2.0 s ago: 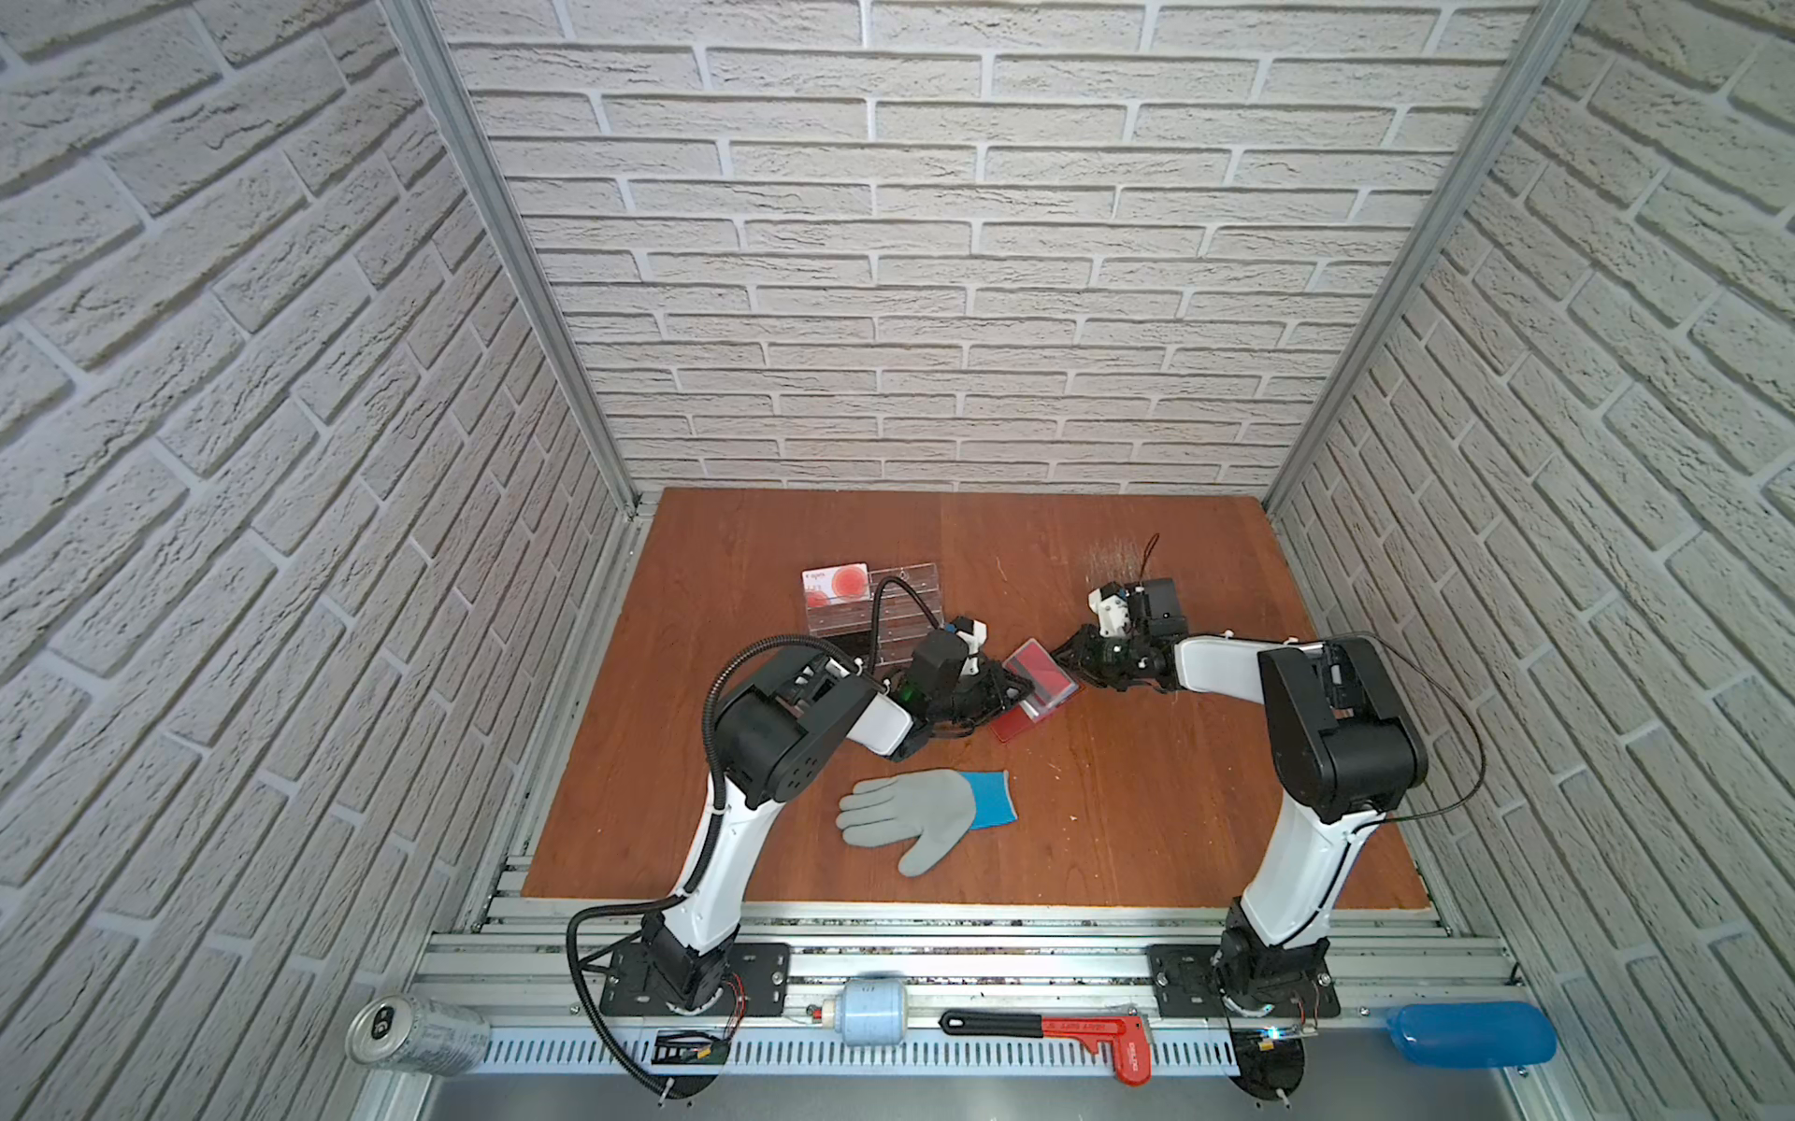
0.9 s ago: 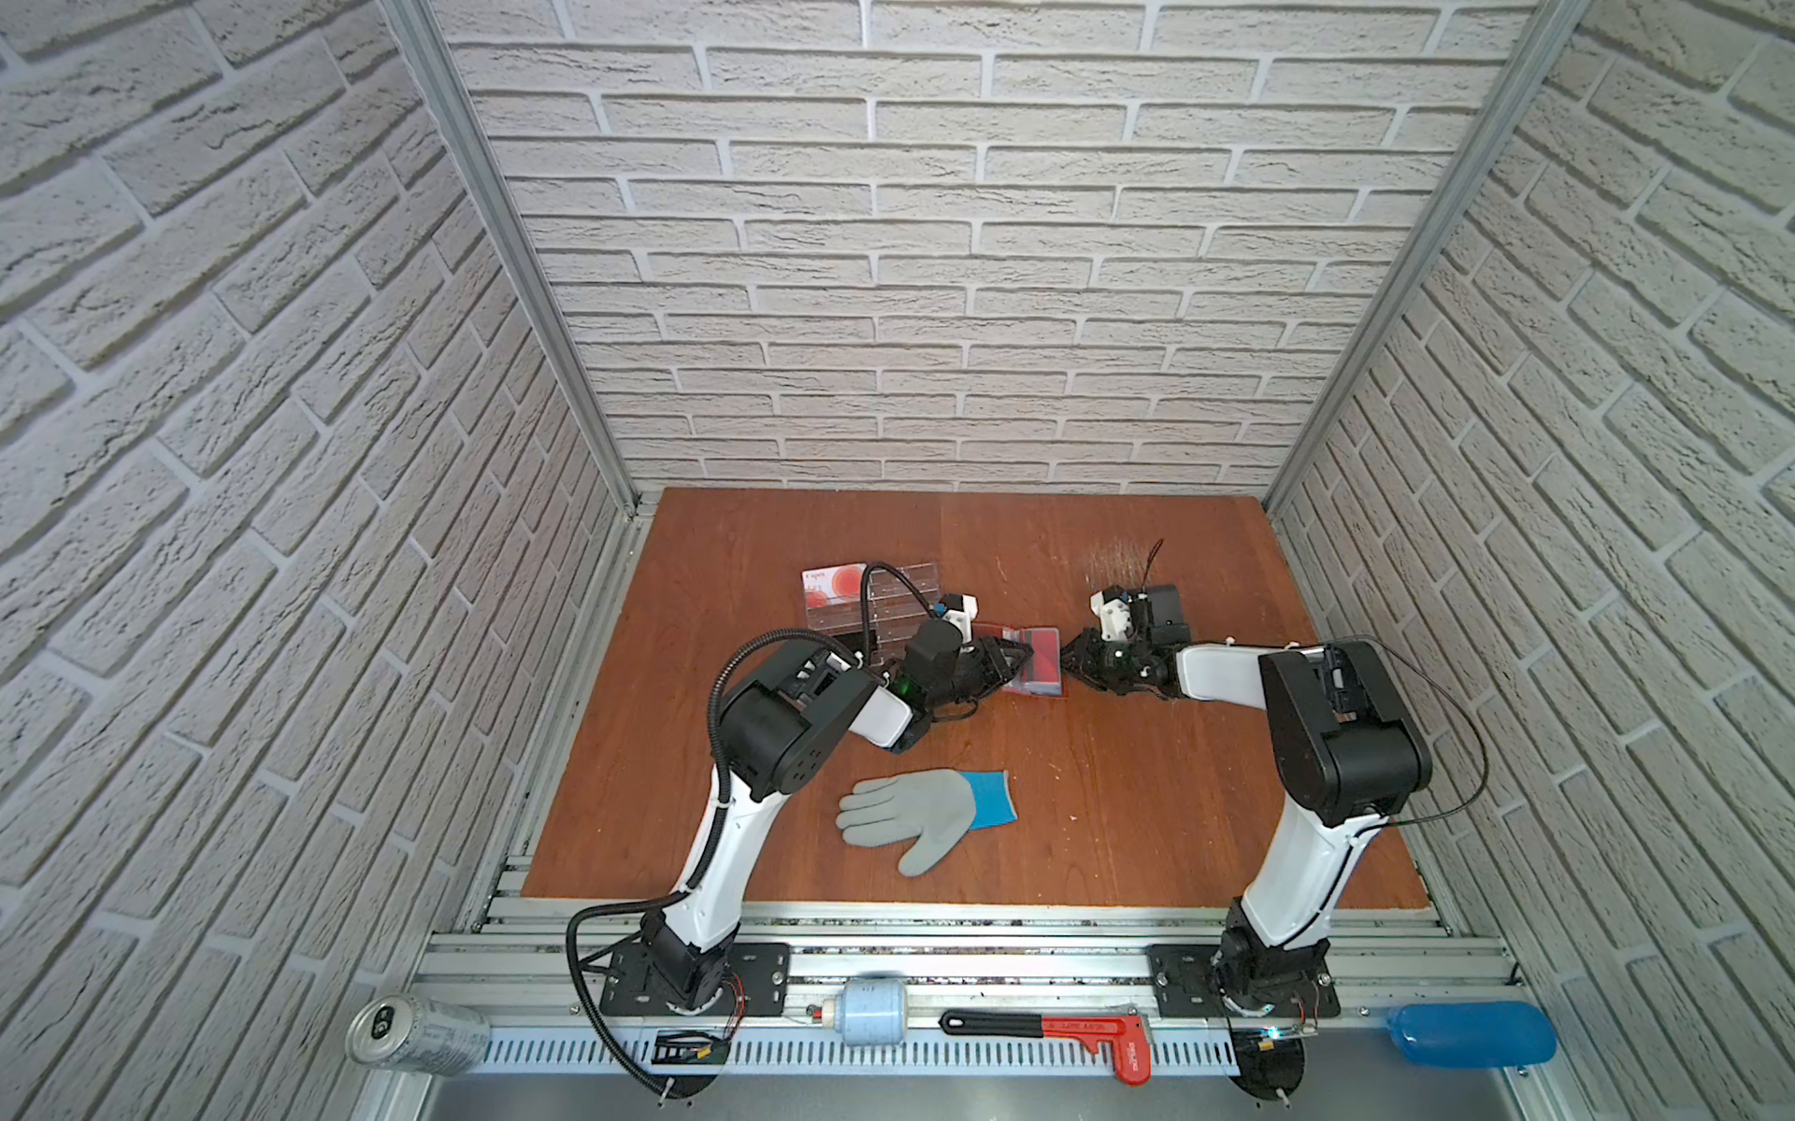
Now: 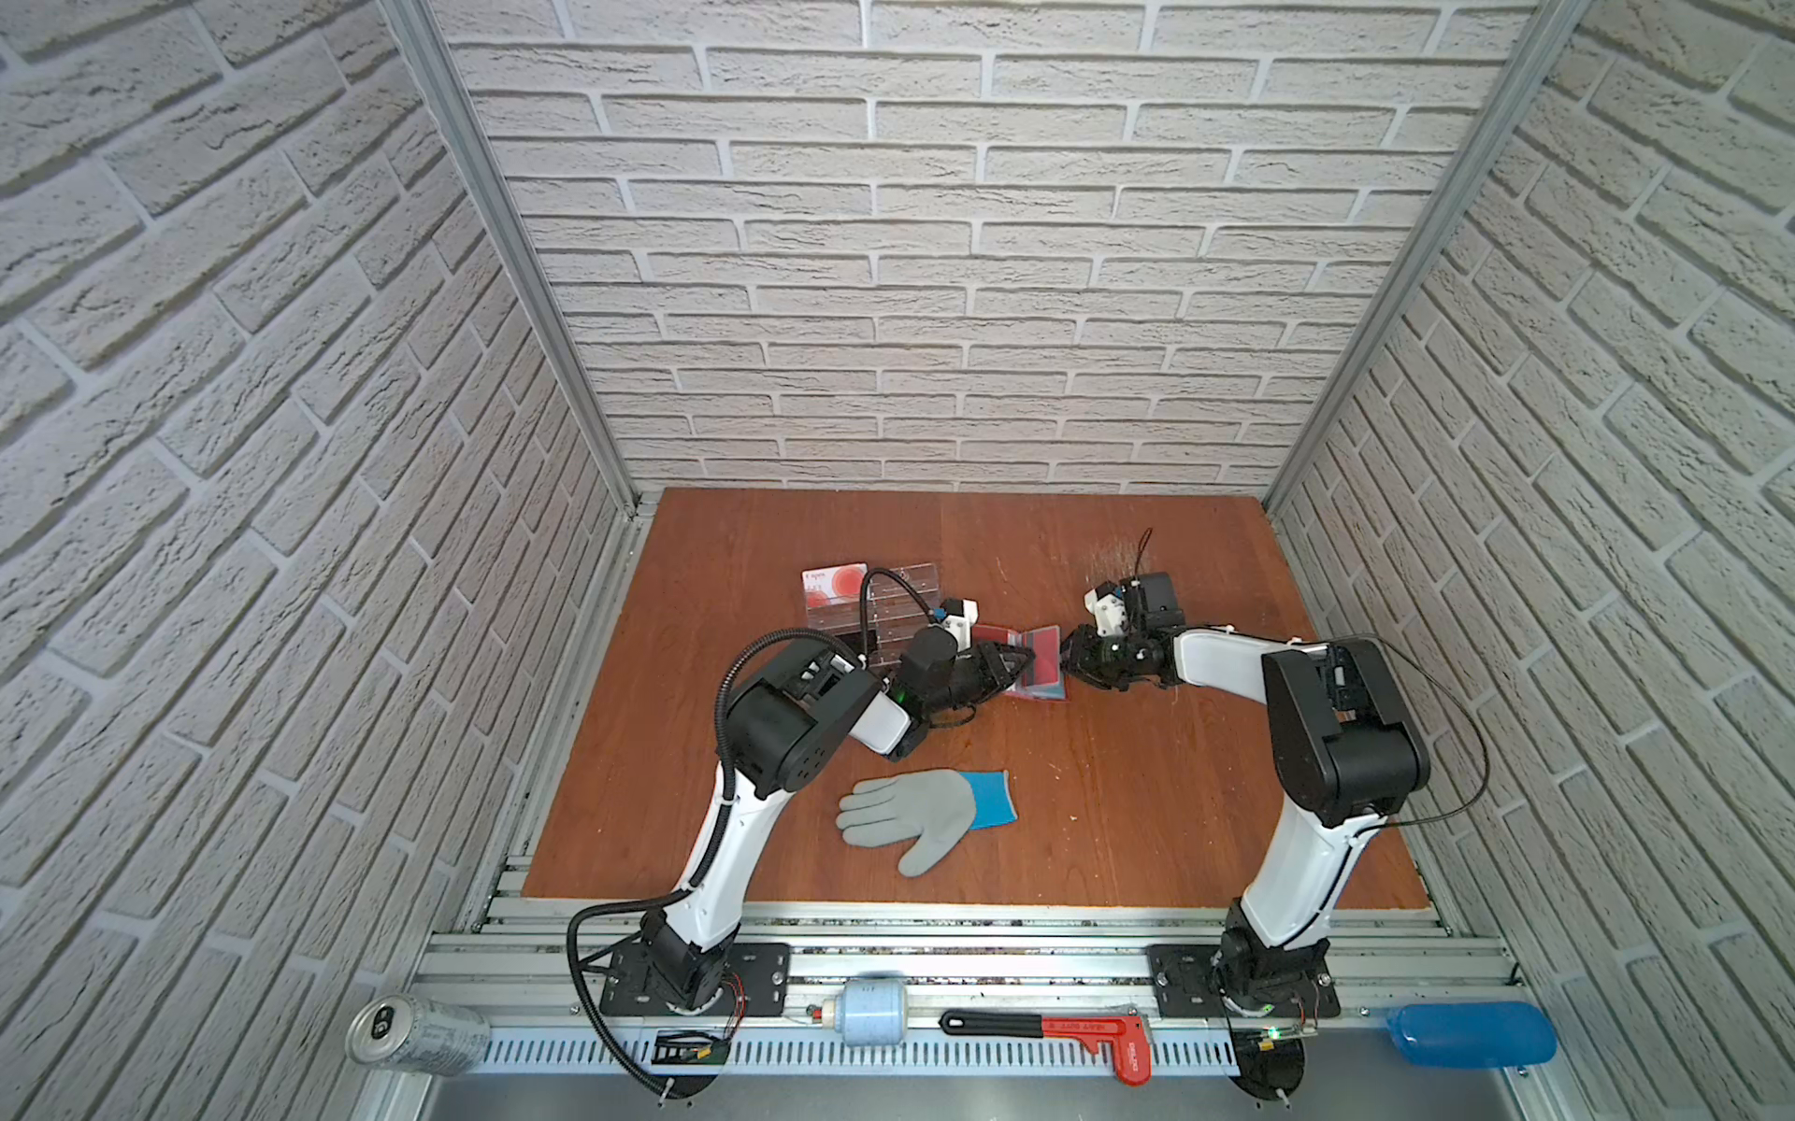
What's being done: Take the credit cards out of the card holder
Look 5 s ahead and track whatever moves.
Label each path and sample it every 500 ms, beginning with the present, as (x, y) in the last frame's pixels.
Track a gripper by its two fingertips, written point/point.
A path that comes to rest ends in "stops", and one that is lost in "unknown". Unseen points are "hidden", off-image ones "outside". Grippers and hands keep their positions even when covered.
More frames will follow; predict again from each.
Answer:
red card holder: (1018, 661) (1027, 670) (1038, 678) (1049, 684) (1061, 690) (1066, 692) (1069, 692) (1069, 692) (1067, 692) (1052, 691) (1028, 690)
red credit card: (1041, 659) (1043, 664) (1052, 670) (1062, 675) (1072, 681) (1078, 684) (1081, 685) (1088, 693) (1094, 702) (1078, 698) (1051, 688)
right gripper: (1060, 650)/(1069, 670) (1066, 653)/(1071, 675) (1069, 659)/(1077, 681) (1079, 661)/(1086, 686) (1089, 663)/(1095, 690) (1097, 663)/(1101, 691) (1110, 658)/(1109, 686) (1117, 656)/(1112, 683) (1107, 661)/(1103, 684) (1085, 664)/(1087, 685) (1055, 664)/(1067, 682)

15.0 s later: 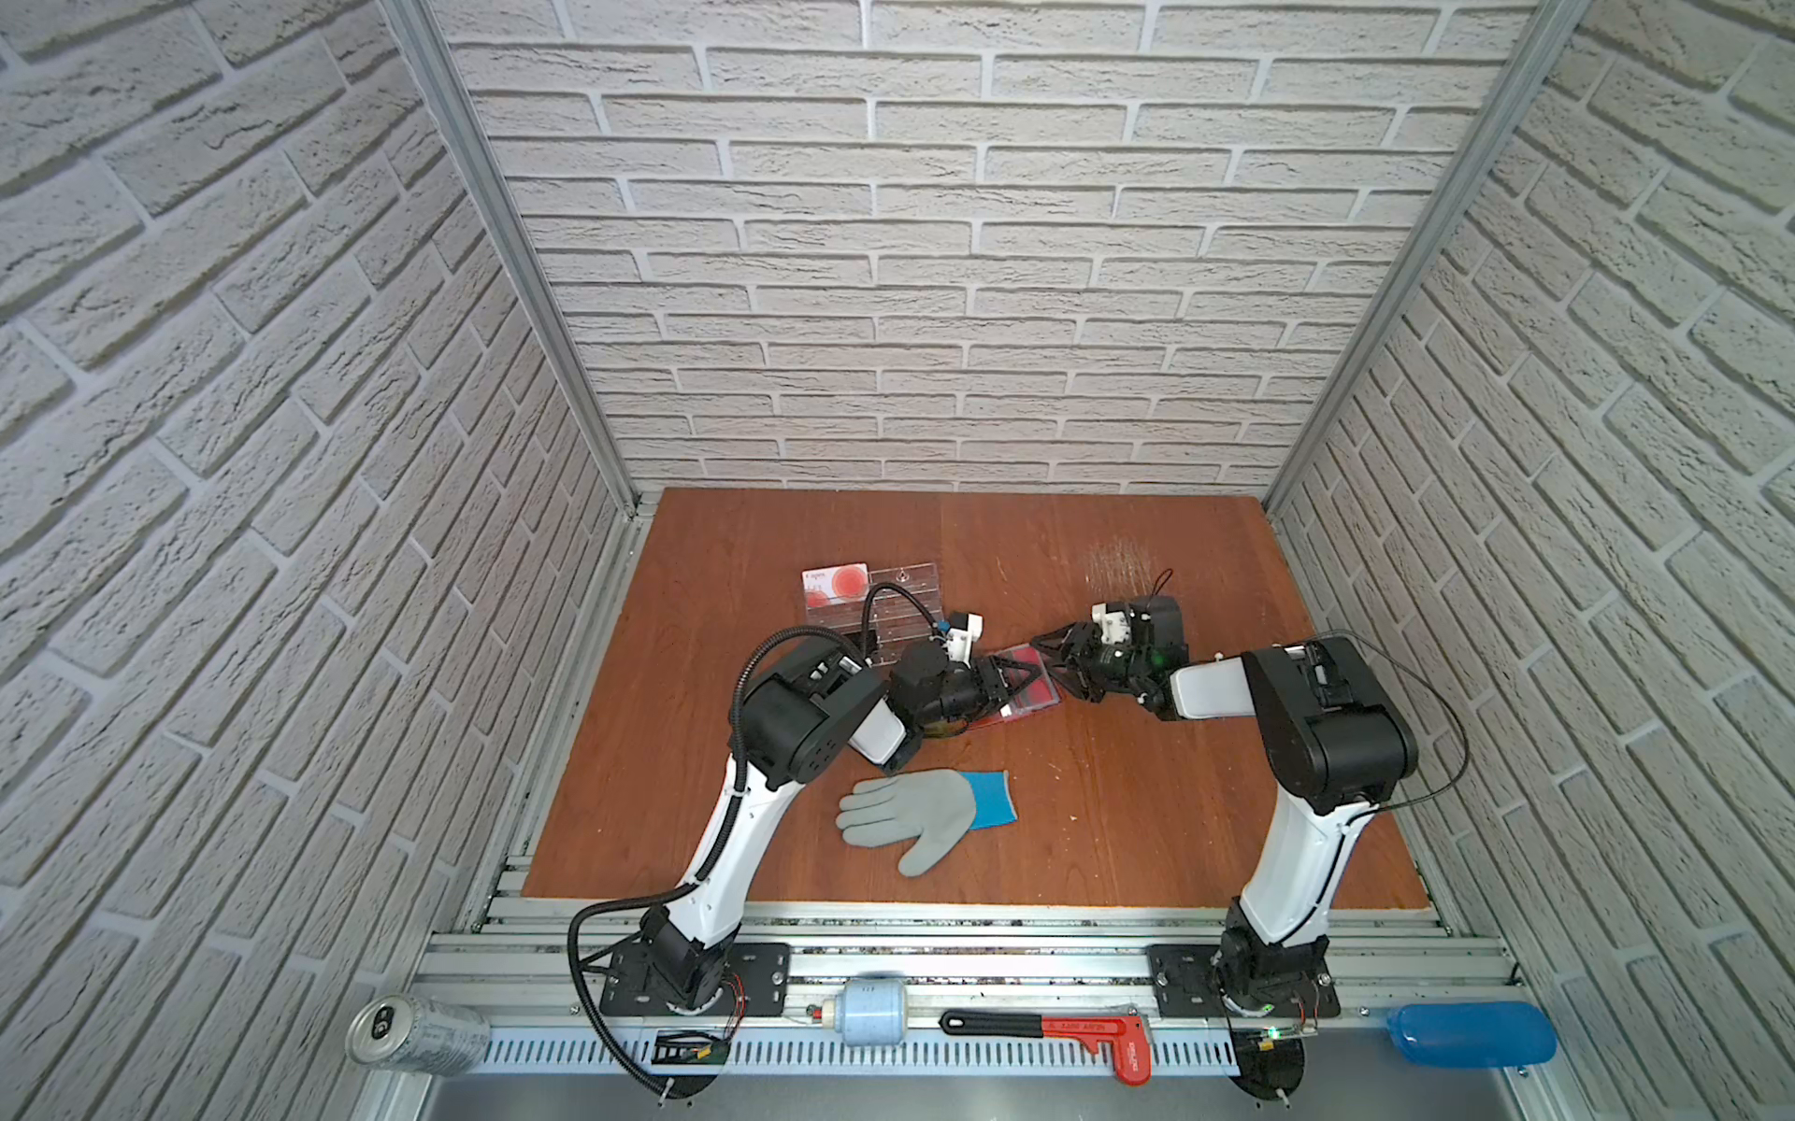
red credit card: (1032, 678) (1027, 678) (1024, 678) (1016, 679) (1007, 680) (998, 681) (989, 676) (970, 643) (937, 613) hidden hidden
left gripper: (1038, 667)/(1029, 681) (1027, 667)/(1018, 681) (1021, 669)/(1016, 681) (1015, 671)/(1009, 682) (1009, 673)/(1004, 685) (1004, 676)/(998, 687) (993, 677)/(988, 685) (972, 643)/(966, 653) (940, 606)/(933, 619) (919, 606)/(909, 620) (919, 612)/(908, 626)
right gripper: (1029, 642)/(1057, 678) (1029, 642)/(1057, 678) (1029, 642)/(1057, 678) (1029, 642)/(1057, 678) (1029, 644)/(1057, 678) (1030, 645)/(1058, 679) (1040, 655)/(1065, 689) (1050, 666)/(1074, 696) (1019, 659)/(1039, 692) (965, 655)/(988, 691) (939, 642)/(967, 679)

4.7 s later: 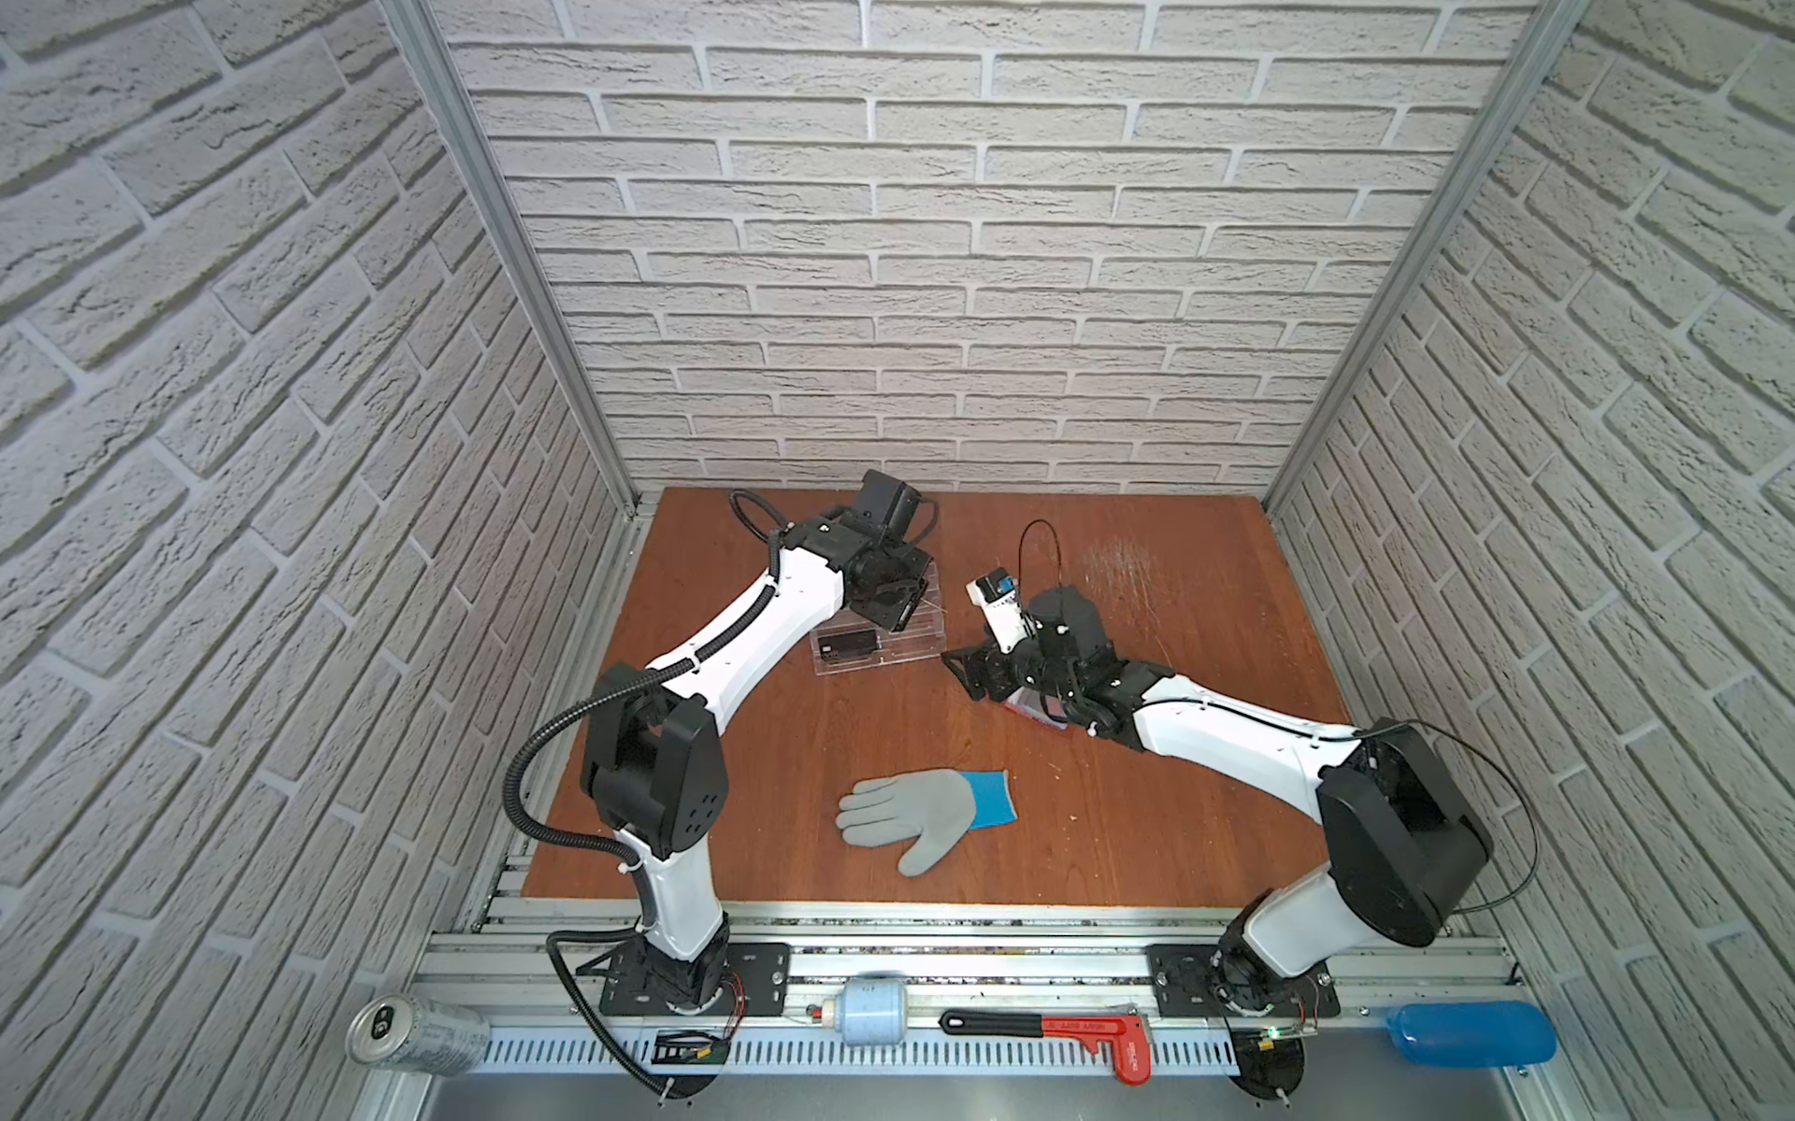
left gripper: (914, 611)/(903, 625) (922, 613)/(911, 627) (928, 613)/(917, 627) (927, 608)/(916, 622) (914, 597)/(904, 612) (903, 597)/(892, 613) (870, 610)/(858, 625) (821, 627)/(807, 639) (826, 625)/(812, 636) (839, 630)/(824, 641) (847, 639)/(833, 650)
right gripper: (942, 656)/(970, 692) (938, 633)/(964, 670) (934, 614)/(958, 650) (935, 608)/(954, 641) (937, 610)/(954, 639) (933, 616)/(955, 647) (932, 629)/(958, 663) (934, 644)/(961, 680) (932, 653)/(960, 690) stops

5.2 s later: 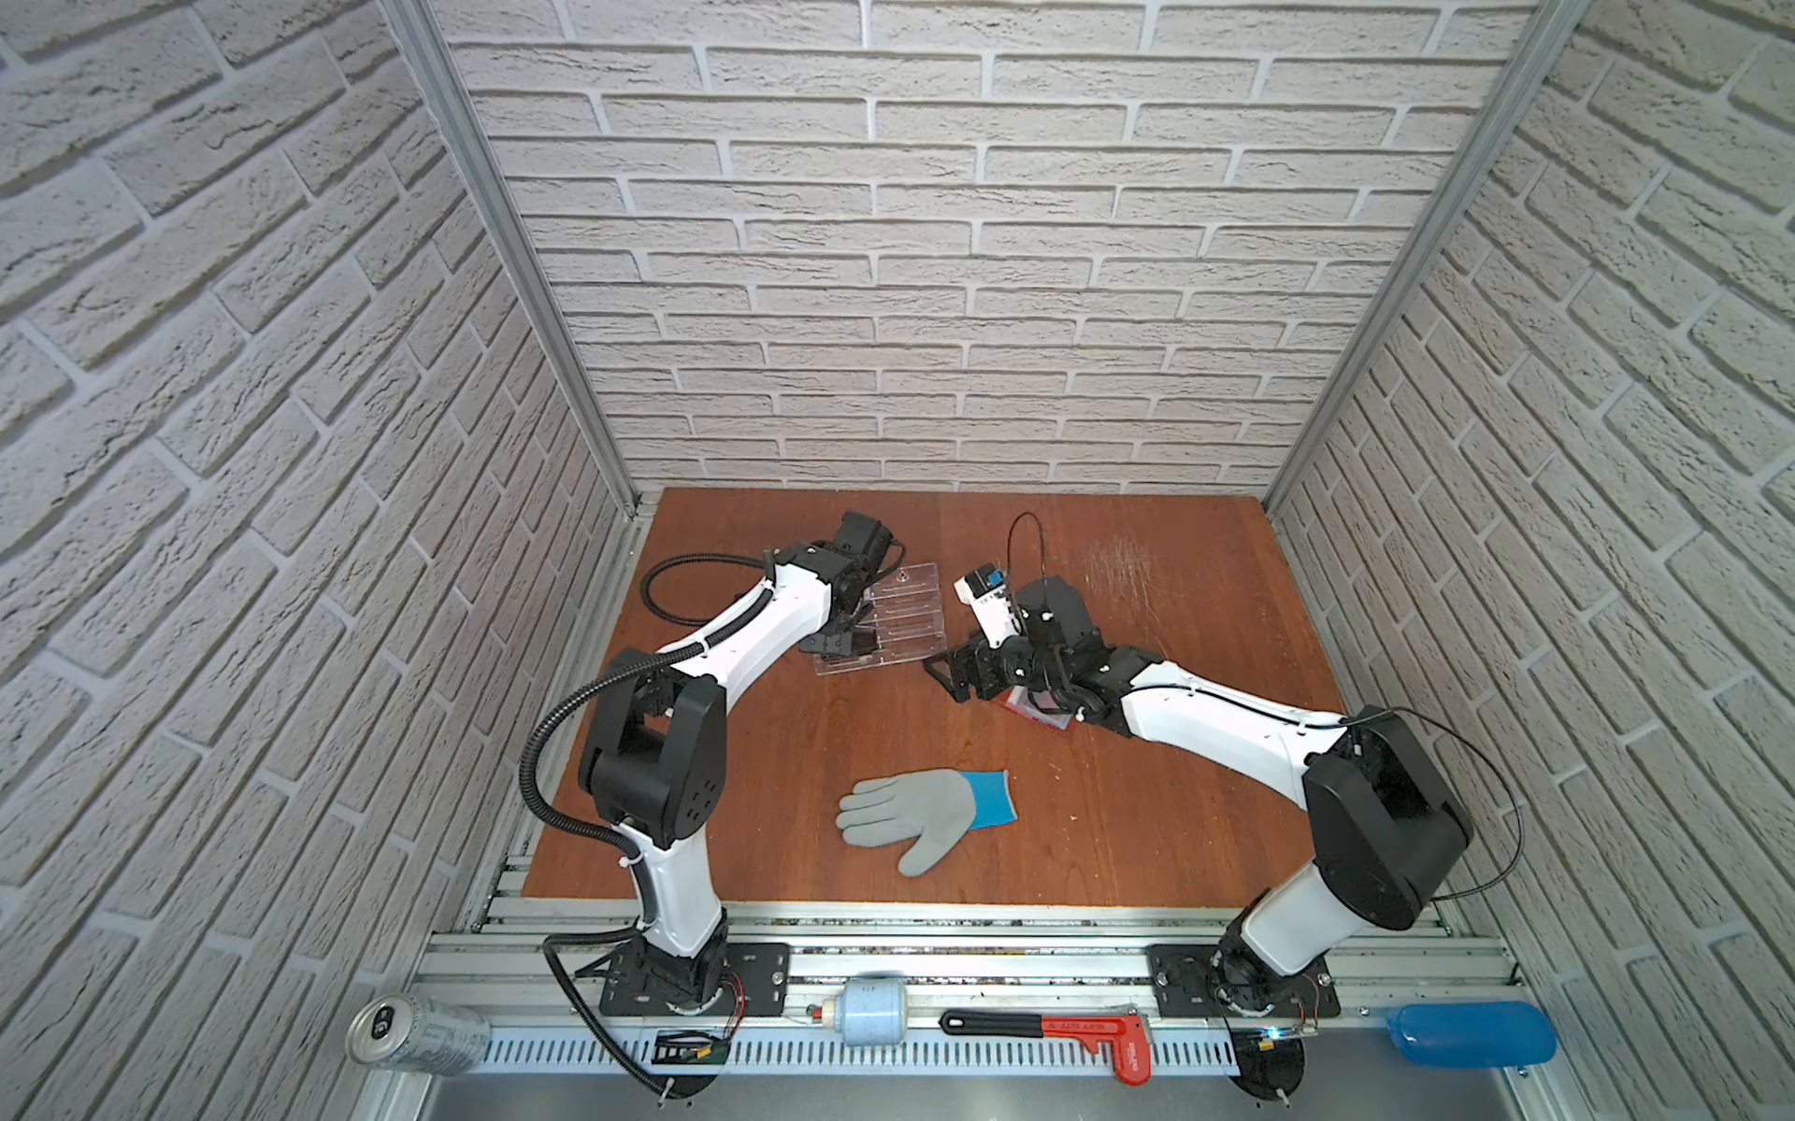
left gripper: (850, 642)/(836, 653) (855, 639)/(841, 651) (857, 643)/(843, 654) (859, 645)/(845, 656) (860, 647)/(846, 658) (861, 647)/(847, 659) (862, 645)/(848, 657) (865, 642)/(851, 653) (860, 634)/(845, 645) (816, 604)/(799, 616) (812, 618)/(799, 636)
right gripper: (923, 661)/(954, 698) (920, 659)/(951, 698) (918, 659)/(949, 696) (917, 659)/(948, 695) (915, 659)/(948, 695) (913, 659)/(946, 697) (912, 659)/(945, 698) (912, 659)/(945, 698) (912, 659)/(946, 698) (910, 664)/(943, 700) (880, 662)/(907, 698)

